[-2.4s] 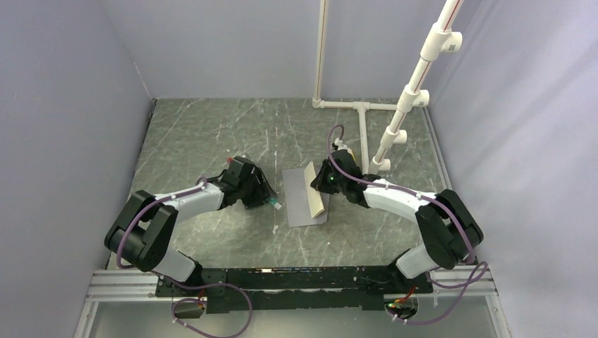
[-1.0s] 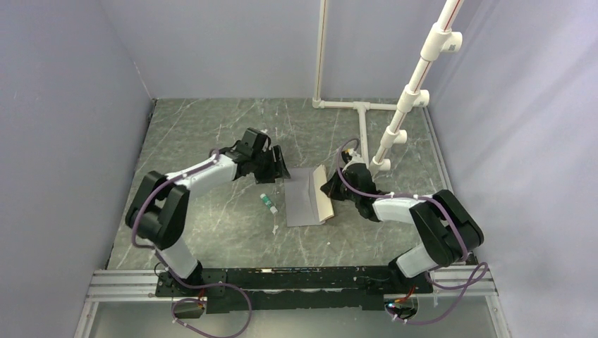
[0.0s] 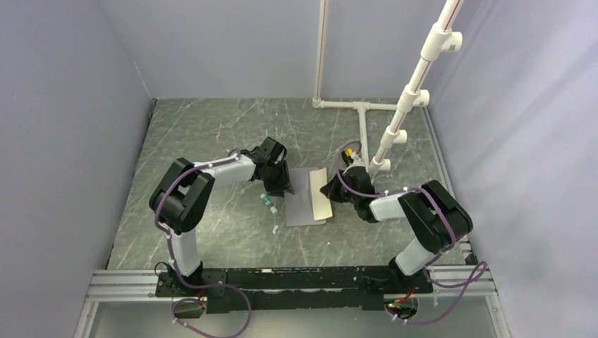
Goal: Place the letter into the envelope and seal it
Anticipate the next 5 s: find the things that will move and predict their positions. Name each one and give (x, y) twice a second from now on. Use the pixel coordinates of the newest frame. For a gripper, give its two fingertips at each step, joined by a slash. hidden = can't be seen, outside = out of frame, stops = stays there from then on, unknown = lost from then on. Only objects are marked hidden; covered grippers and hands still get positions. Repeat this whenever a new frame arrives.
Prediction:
robot's left gripper: (283, 195)/(292, 193) (284, 196)/(292, 193) (286, 196)/(295, 194) (286, 196)/(292, 194) (286, 196)/(293, 194) (289, 197)/(291, 196) (291, 198)/(293, 197) (291, 199)/(295, 197) (292, 201)/(295, 200) (289, 204)/(294, 202) (257, 187)/(280, 179)
robot's right gripper: (322, 189)/(322, 189) (319, 189)/(320, 189) (314, 191)/(314, 191) (314, 190)/(322, 192) (318, 193)/(327, 195) (318, 195)/(321, 196) (316, 195)/(318, 196) (318, 195)/(323, 198) (314, 203)/(319, 205) (318, 199)/(326, 202) (305, 196)/(319, 195)

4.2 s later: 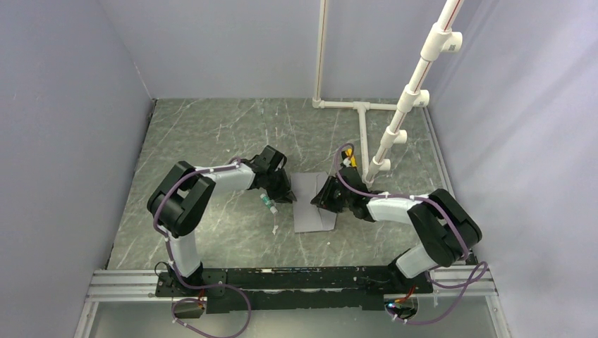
green and white glue stick: (268, 203) (268, 203) (268, 203) hidden hidden (278, 194) (277, 195) (276, 197) (278, 190) (281, 175) (280, 169)
white glue stick cap: (274, 210) (274, 210) (274, 210) hidden hidden hidden hidden hidden (289, 190) (291, 178) (290, 171)
robot's left gripper: (291, 202)/(295, 200) (283, 201)/(291, 198) (237, 187)/(262, 178) (215, 205)/(237, 190) (215, 207)/(237, 192) (247, 199)/(265, 189) (270, 191)/(276, 187) (274, 195)/(275, 194) (275, 190)/(277, 189) (278, 171)/(279, 169) (279, 166)/(279, 162)
robot's right gripper: (311, 202)/(317, 204) (321, 189)/(330, 192) (284, 204)/(302, 199) (264, 210)/(280, 202) (269, 205)/(273, 203) (279, 198)/(283, 195) (276, 198)/(278, 194) (275, 199)/(277, 194) (282, 189)/(295, 172) (286, 167)/(293, 171) (289, 164)/(290, 168)

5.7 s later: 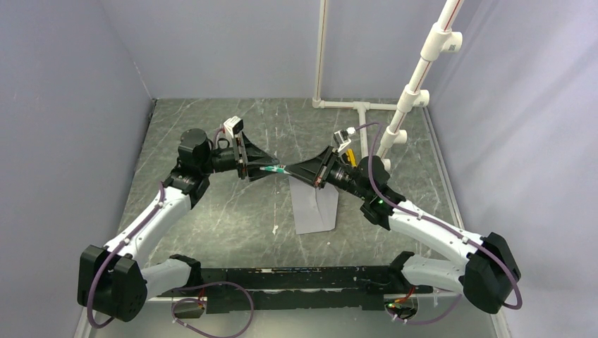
green and white glue stick: (274, 169) (275, 169) (270, 166) (265, 164) (254, 167) (238, 175) (223, 183) (225, 187) (243, 188) (250, 190) (250, 189)
white glue stick cap: (287, 171) (287, 170) (290, 168) (293, 166) hidden hidden hidden hidden (280, 233) stops
robot's left gripper: (278, 169)/(279, 162) (279, 167)/(279, 163) (279, 171)/(279, 168) (264, 166)/(264, 163) (236, 171)/(240, 169) (213, 183)/(217, 181) (212, 185)/(216, 183) (219, 185)/(224, 184) (244, 183)/(247, 183) (249, 184)/(251, 185) (250, 182)/(252, 182)
robot's right gripper: (286, 167)/(287, 169) (286, 168)/(287, 168) (292, 173)/(293, 172) (300, 167)/(301, 165) (270, 185)/(274, 183) (275, 218)/(279, 215) (276, 239)/(285, 231) (267, 230)/(282, 215) (256, 200)/(270, 179) (251, 194)/(254, 187) (251, 194)/(254, 185)

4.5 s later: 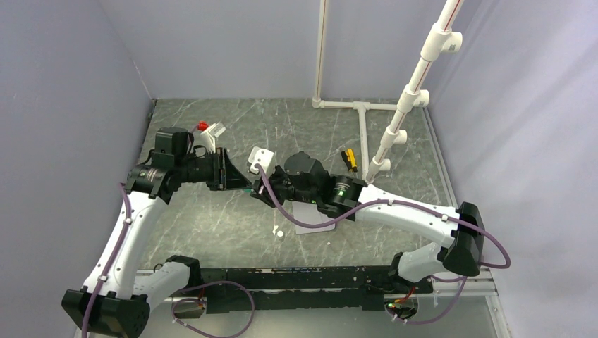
green and white glue stick: (249, 190) (250, 189) (251, 184) (250, 173) (247, 162) (247, 164) (249, 173) (250, 178) stops
robot's left gripper: (249, 184)/(251, 185) (249, 182)/(252, 182) (249, 176)/(254, 177) (248, 161)/(254, 162) (247, 161)/(251, 163) (251, 160)/(251, 161) (252, 167)/(253, 168) (254, 173)/(254, 175) (253, 175)/(254, 176) (254, 182)/(254, 184) (254, 170)/(254, 172)
robot's right gripper: (251, 194)/(255, 186) (250, 193)/(254, 185) (251, 193)/(254, 187) (245, 184)/(249, 180) (243, 173)/(248, 170) (239, 176)/(244, 172) (258, 177)/(269, 165) (245, 163)/(255, 157) (245, 167)/(248, 164) (251, 174)/(252, 170) (257, 160)/(260, 160)

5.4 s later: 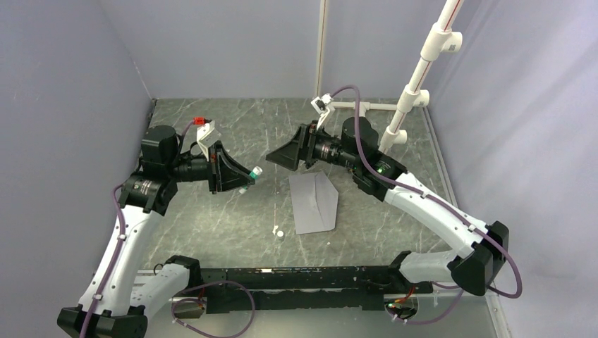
green and white glue stick: (250, 179) (250, 180) (251, 179) (252, 175) (254, 174) (255, 173) (260, 188) (261, 193) (262, 192) (262, 189) (262, 185)
robot's left gripper: (254, 177)/(254, 179) (254, 179)/(255, 181) (255, 177)/(255, 179) (256, 175)/(257, 180) (257, 177)/(258, 181) (257, 180)/(258, 182) (261, 194)/(261, 196) (264, 199)/(263, 201) (263, 201)/(262, 204) (253, 173)/(254, 176) (263, 190)/(263, 192)
robot's right gripper: (266, 156)/(279, 151) (258, 169)/(264, 162) (255, 171)/(257, 169) (256, 167)/(257, 166) (256, 167)/(257, 166) (257, 175)/(264, 166) (269, 194)/(265, 176) (266, 201)/(261, 185) (265, 195)/(263, 189) (253, 164)/(254, 163) (260, 191)/(259, 172)

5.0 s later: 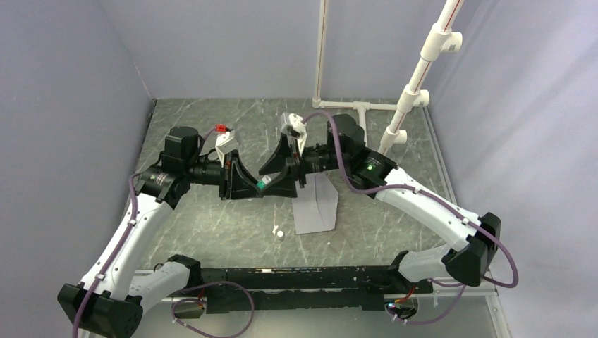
green and white glue stick: (262, 185) (260, 194) (257, 193) (254, 181) (253, 179) (254, 186) (255, 192) (253, 182) (255, 173) (258, 182) (254, 168)
robot's left gripper: (263, 190)/(263, 193) (261, 201)/(261, 204) (260, 206)/(259, 209) (259, 194)/(259, 197) (261, 177)/(262, 180) (261, 199)/(260, 202) (259, 197)/(258, 201) (257, 182)/(258, 185) (258, 173)/(259, 175) (261, 189)/(261, 192) (258, 175)/(259, 178)
robot's right gripper: (260, 192)/(259, 173) (270, 210)/(260, 189) (260, 207)/(256, 196) (255, 190)/(255, 184) (250, 180)/(258, 165) (258, 192)/(257, 181) (255, 187)/(254, 181) (251, 172)/(251, 167) (253, 159)/(262, 152) (262, 180)/(262, 174) (258, 164)/(259, 163)

